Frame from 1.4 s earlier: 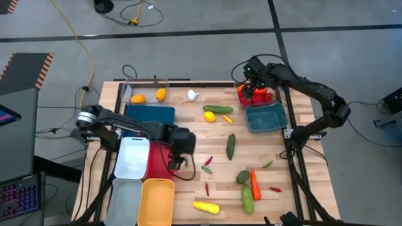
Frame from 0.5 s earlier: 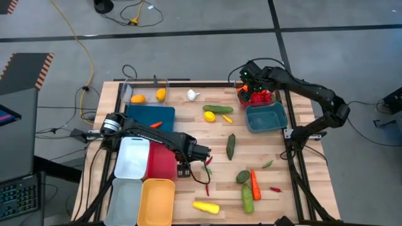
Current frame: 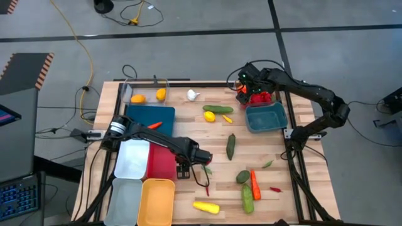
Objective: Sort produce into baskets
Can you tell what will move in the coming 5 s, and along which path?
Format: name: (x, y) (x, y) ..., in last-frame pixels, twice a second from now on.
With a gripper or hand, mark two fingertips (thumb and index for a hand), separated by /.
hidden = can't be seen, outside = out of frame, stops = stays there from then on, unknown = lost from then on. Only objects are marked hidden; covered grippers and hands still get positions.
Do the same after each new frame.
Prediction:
robot's left gripper: (182, 158)/(182, 167) (182, 158)/(183, 165) (182, 160)/(182, 163) (182, 159)/(182, 163) (186, 155)/(186, 159) (177, 155)/(176, 159) (170, 157)/(170, 160) (172, 153)/(170, 160) (183, 120)/(182, 128) (191, 96)/(192, 103) (196, 88)/(196, 102)

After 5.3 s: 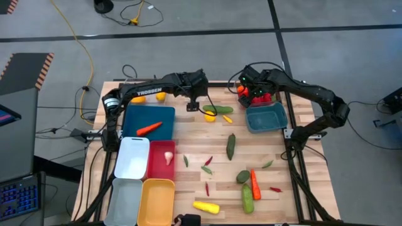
human hand: (175, 225)/(180, 219) (168, 223)/(176, 213) (165, 221)/(173, 209) (166, 220)/(175, 209) (167, 220)/(176, 209) outside outside outside outside outside outside
robot's left gripper: (198, 87)/(198, 102) (194, 87)/(195, 100) (191, 87)/(194, 100) (193, 90)/(195, 102) (193, 92)/(195, 100) (190, 90)/(191, 98) (176, 113)/(176, 123) (168, 142)/(166, 153) (159, 147)/(157, 158) stops
robot's right gripper: (245, 99)/(255, 88) (244, 98)/(255, 88) (244, 99)/(254, 89) (244, 99)/(254, 89) (244, 100)/(254, 90) (247, 99)/(258, 88) (240, 120)/(247, 106) (237, 145)/(243, 130) (237, 168)/(243, 151) (245, 181)/(253, 166) (247, 192)/(256, 178)

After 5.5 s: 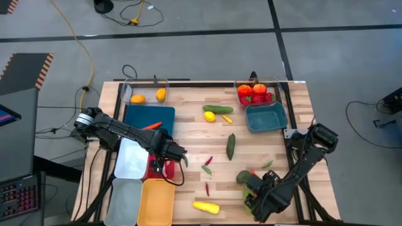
orange carrot: (255, 185) (255, 185) (255, 186) (255, 186) (249, 181) (222, 156) (194, 131) (176, 124) (158, 118) (157, 126) (157, 134)
robot's left gripper: (161, 147)/(159, 160) (162, 147)/(160, 161) (162, 147)/(160, 161) (163, 148)/(160, 161) (163, 142)/(161, 155) (153, 125)/(154, 139) (150, 118)/(151, 133) stops
robot's right gripper: (250, 193)/(261, 180) (254, 189)/(266, 178) (252, 191)/(263, 180) (255, 193)/(263, 186) (256, 191)/(260, 186) (241, 164)/(246, 158) (196, 138)/(199, 131) (171, 126)/(174, 120) (159, 126)/(161, 120) (158, 126)/(161, 119) (160, 123)/(164, 114)

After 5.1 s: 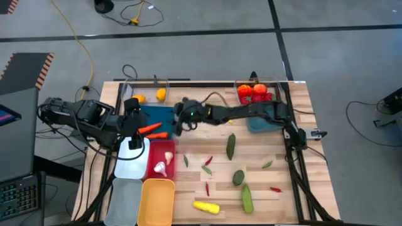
long green cucumber: (218, 109) (218, 109) (218, 109) (218, 109) (218, 109) (218, 109) (218, 110) (216, 111) (206, 121) (196, 135) (191, 142)
robot's left gripper: (150, 117)/(152, 132) (150, 117)/(152, 132) (150, 117)/(152, 132) (150, 117)/(152, 132) (154, 120)/(156, 135) (170, 132)/(170, 146) (174, 137)/(174, 151) (177, 135)/(178, 149) (181, 128)/(182, 143) (181, 128)/(182, 143) (182, 131)/(182, 147)
robot's right gripper: (165, 120)/(169, 111) (200, 111)/(202, 101) (218, 107)/(221, 98) (221, 113)/(223, 104) (221, 114)/(223, 106) (221, 112)/(223, 104) (222, 116)/(224, 109) (221, 114)/(223, 108) (210, 127)/(212, 121) (197, 142)/(197, 135) (193, 150)/(192, 142)

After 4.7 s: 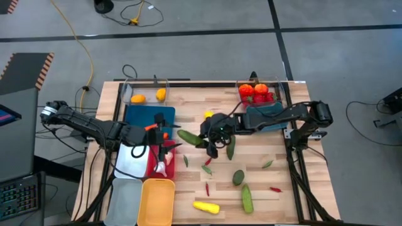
long green cucumber: (193, 139) (190, 143) (189, 144) (189, 144) (189, 144) (188, 141) (165, 141) hidden hidden hidden (128, 161)
robot's left gripper: (181, 128)/(182, 143) (183, 132)/(182, 148) (183, 138)/(183, 148) (183, 138)/(183, 147) (183, 138)/(183, 147) (182, 134)/(182, 142) (161, 136)/(161, 143) (133, 141)/(134, 148) (126, 144)/(127, 150) stops
robot's right gripper: (195, 147)/(196, 139) (191, 151)/(189, 142) (191, 150)/(189, 141) (191, 150)/(189, 141) (191, 151)/(189, 140) (193, 153)/(193, 141) (208, 156)/(209, 145) (209, 157)/(210, 146) (212, 164)/(214, 153) (222, 173)/(225, 162) (239, 190)/(246, 181)

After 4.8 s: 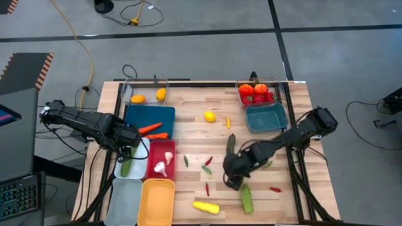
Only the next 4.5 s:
light green gourd: (247, 199) (247, 199) (247, 199) (246, 199) (245, 198) (236, 198) (213, 189) (198, 172) (185, 157) (184, 155)
robot's left gripper: (124, 141)/(127, 152) (124, 141)/(127, 152) (127, 142)/(130, 153) (128, 142)/(131, 153) (130, 143)/(133, 154) (142, 146)/(144, 157) (168, 143)/(166, 155) (180, 146)/(178, 159) (182, 147)/(180, 159) (181, 149)/(180, 156)
robot's right gripper: (232, 182)/(238, 172) (246, 199)/(255, 191) (248, 206)/(256, 198) (243, 204)/(253, 198) (241, 205)/(250, 199) (234, 205)/(239, 200) (213, 193)/(216, 185) (189, 166)/(190, 157) (183, 161)/(184, 152) (182, 158)/(183, 149)

